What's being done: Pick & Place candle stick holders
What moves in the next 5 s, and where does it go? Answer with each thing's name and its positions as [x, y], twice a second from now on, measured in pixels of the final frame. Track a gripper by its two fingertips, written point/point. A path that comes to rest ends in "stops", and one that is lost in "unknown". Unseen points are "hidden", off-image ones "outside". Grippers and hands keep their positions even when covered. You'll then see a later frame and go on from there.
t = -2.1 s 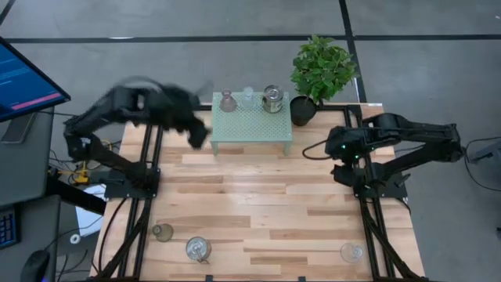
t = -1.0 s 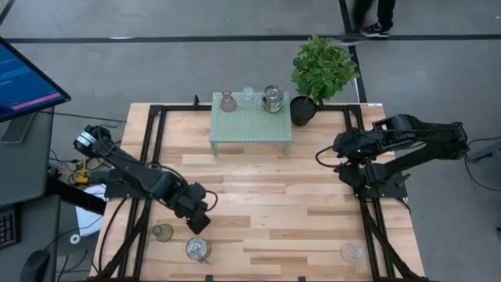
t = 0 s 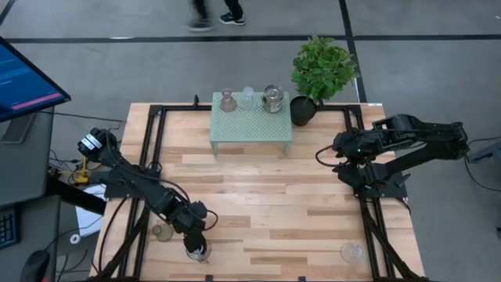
silver metal and glass candle holder: [198, 249] [202, 246] [210, 235] [233, 193] [250, 169] [261, 146] [262, 132] [264, 127] stops
left gripper: [193, 248]/[204, 242] [196, 247]/[208, 240] [205, 236]/[215, 229] [228, 195]/[234, 186] [245, 170]/[250, 160] [256, 147]/[260, 137] [256, 133]/[260, 123] [258, 129]/[262, 118] [261, 127]/[266, 116] [253, 124]/[258, 112] [237, 124]/[242, 115]

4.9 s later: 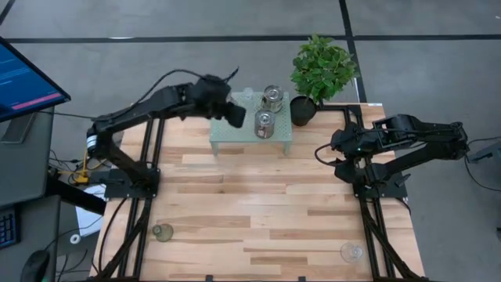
clear glass candlestick holder: [352, 252] [352, 252] [352, 252] [352, 252] [352, 252] [352, 252] [352, 252] [352, 252] [352, 252] [350, 250] [337, 227]
left gripper: [234, 123]/[240, 113] [251, 129]/[254, 123] [262, 133]/[264, 129] [264, 134]/[265, 130] [256, 132]/[257, 128] [233, 126]/[234, 123] [224, 124]/[225, 121] stops
right gripper: [328, 164]/[328, 162] [327, 164]/[327, 161] [327, 163]/[327, 161] [328, 164]/[328, 162] [333, 177]/[331, 173] [343, 209]/[337, 202] [356, 238]/[343, 231] [362, 250]/[346, 244] [360, 253]/[349, 248] [357, 251]/[348, 246] [344, 226]/[337, 220]

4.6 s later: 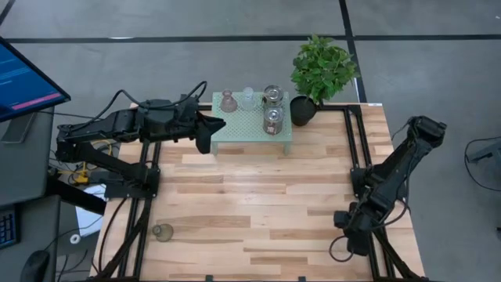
clear glass candlestick holder: [349, 250] [334, 221] [315, 190] [279, 157] [249, 138] [248, 129] [252, 126] stops
right gripper: [356, 250]/[348, 245] [341, 220]/[335, 214] [321, 189]/[318, 182] [286, 156]/[284, 148] [254, 136]/[253, 129] [250, 127]/[250, 119] [253, 124]/[253, 116] [252, 125]/[252, 117] [252, 126]/[252, 116] [249, 123]/[250, 110] [251, 118]/[253, 105]

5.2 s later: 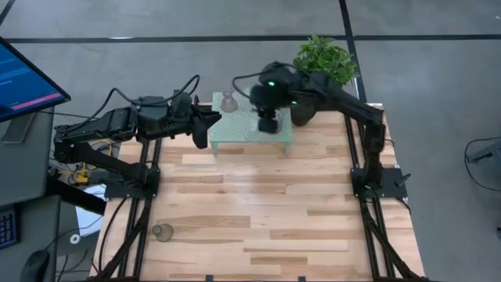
left gripper: [221, 118]/[221, 115] [221, 118]/[221, 115] [221, 118]/[221, 115] [216, 123]/[216, 121] [195, 151]/[197, 147] [181, 172]/[186, 167] [168, 194]/[177, 188] [158, 212]/[172, 206] [150, 225]/[167, 220] [151, 228]/[166, 223] [151, 231]/[165, 226]
right gripper: [256, 116]/[258, 104] [253, 124]/[254, 116] [251, 129]/[251, 124] [253, 123]/[253, 119] [283, 121]/[283, 118] [310, 129]/[310, 127] [328, 143]/[328, 141] [326, 152]/[326, 149] stops

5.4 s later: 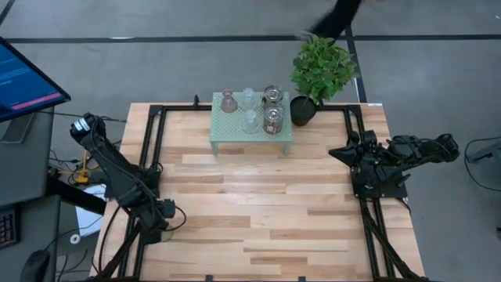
green glass candlestick holder: [163, 232] [162, 231] [178, 218] [195, 204] [213, 184] [229, 164] [228, 131] [226, 129] [225, 127] stops
left gripper: [152, 233]/[164, 228] [153, 231]/[162, 227] [171, 218]/[177, 213] [188, 205]/[193, 198] [205, 186]/[208, 178] [219, 165]/[221, 157] [220, 132]/[221, 125] [221, 128]/[222, 120] [222, 124]/[224, 116] stops
right gripper: [328, 153]/[328, 150] [328, 153]/[328, 150] [329, 153]/[329, 150] [331, 153]/[331, 150] [339, 146]/[339, 143] [332, 157]/[332, 154] [323, 162]/[323, 160] stops

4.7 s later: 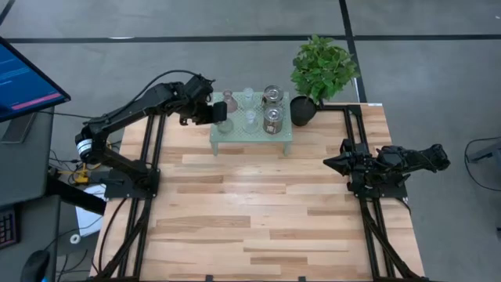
left gripper: [222, 122]/[223, 114] [222, 123]/[224, 115] [222, 123]/[224, 113] [221, 122]/[224, 109] [214, 113]/[218, 102] [201, 97]/[202, 93] [204, 112]/[205, 109] [194, 125]/[194, 123] [202, 148]/[202, 145] [189, 153]/[189, 150] [193, 158]/[193, 156]
right gripper: [323, 163]/[323, 161] [323, 163]/[323, 161] [323, 162]/[323, 160] [323, 161]/[323, 159] [327, 158]/[327, 156] [336, 149]/[336, 146] [326, 153]/[326, 150] [321, 150]/[321, 147] [319, 148]/[319, 145] stops

